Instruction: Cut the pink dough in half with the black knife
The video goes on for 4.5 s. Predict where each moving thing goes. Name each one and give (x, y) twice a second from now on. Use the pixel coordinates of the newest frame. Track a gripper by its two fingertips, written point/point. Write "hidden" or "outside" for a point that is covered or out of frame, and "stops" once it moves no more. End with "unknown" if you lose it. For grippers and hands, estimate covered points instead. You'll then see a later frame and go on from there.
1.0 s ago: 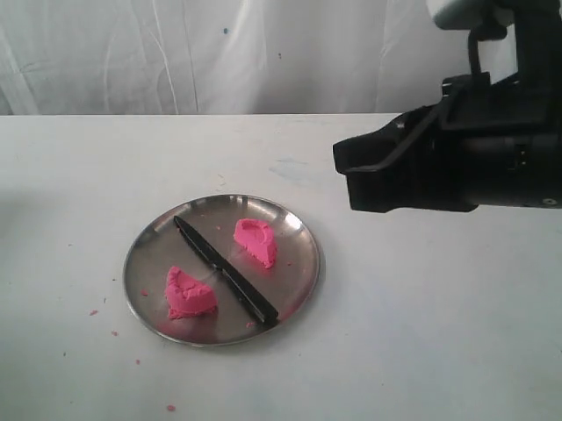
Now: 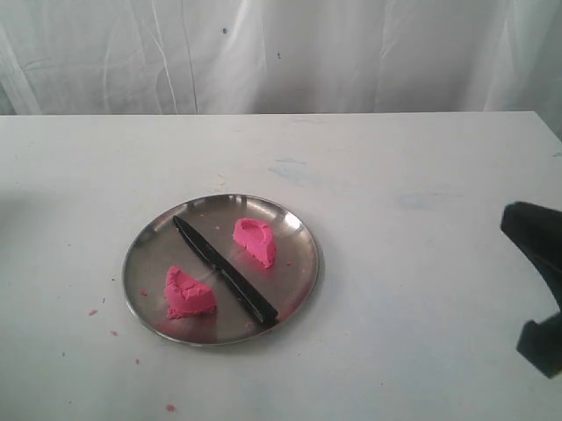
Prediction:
robot's right gripper: (503, 215)/(503, 215) outside outside stops

